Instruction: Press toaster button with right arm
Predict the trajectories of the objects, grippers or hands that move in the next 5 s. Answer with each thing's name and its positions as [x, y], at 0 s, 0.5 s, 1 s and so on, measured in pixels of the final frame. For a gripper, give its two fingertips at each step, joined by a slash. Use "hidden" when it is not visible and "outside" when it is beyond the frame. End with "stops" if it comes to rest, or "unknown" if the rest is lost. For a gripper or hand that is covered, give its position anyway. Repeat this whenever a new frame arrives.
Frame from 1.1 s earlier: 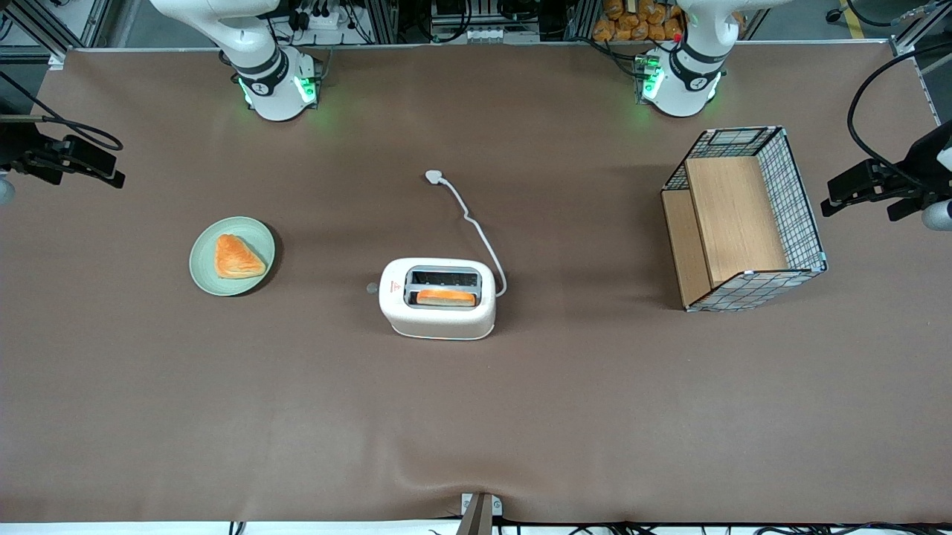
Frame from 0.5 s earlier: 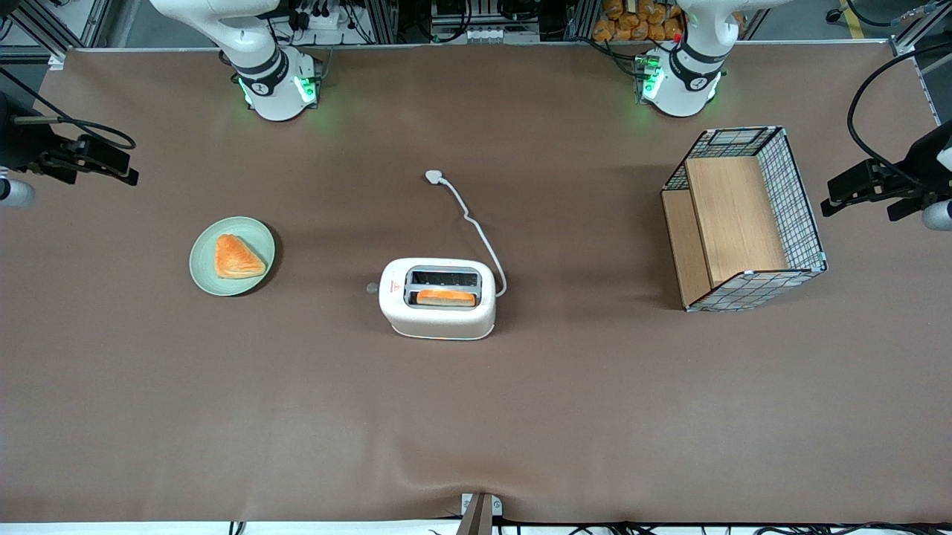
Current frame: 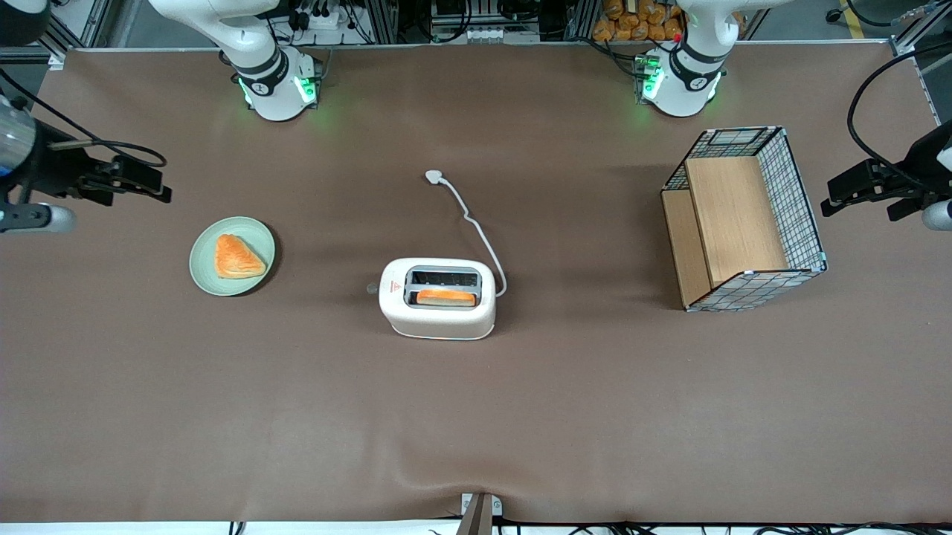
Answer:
gripper: [115, 200]/[168, 197] [148, 201]/[202, 196] [197, 208]/[247, 205] [259, 245]/[303, 246] [326, 255]/[339, 255] [357, 275]/[357, 275] [369, 282]/[369, 282] [371, 286]/[371, 286] [374, 291]/[375, 291] stops

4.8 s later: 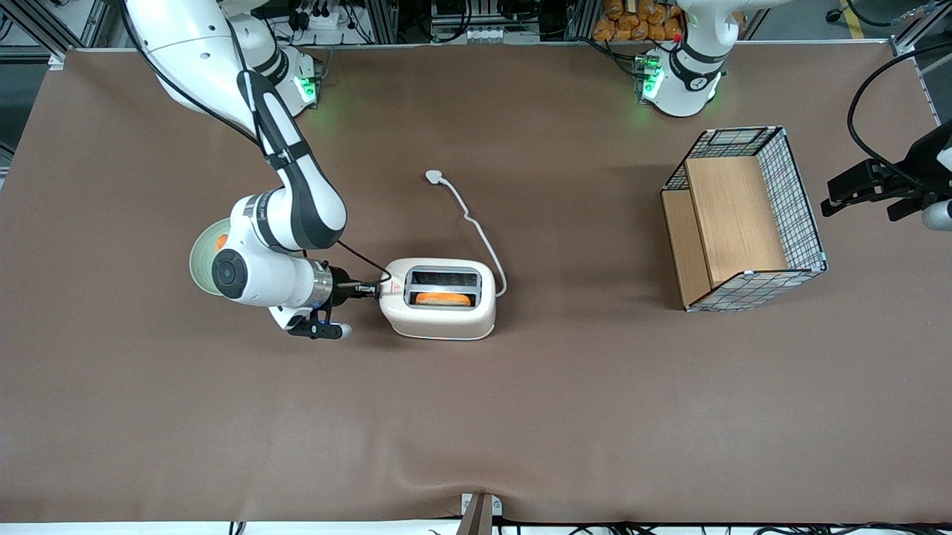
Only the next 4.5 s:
gripper: [375, 292]/[375, 292] [377, 293]/[377, 293] [377, 294]/[377, 294] [330, 294]/[338, 294] [238, 289]/[275, 288] [153, 270]/[202, 269] [97, 241]/[149, 242] [67, 214]/[122, 214] [54, 192]/[113, 196] [47, 187]/[105, 192]

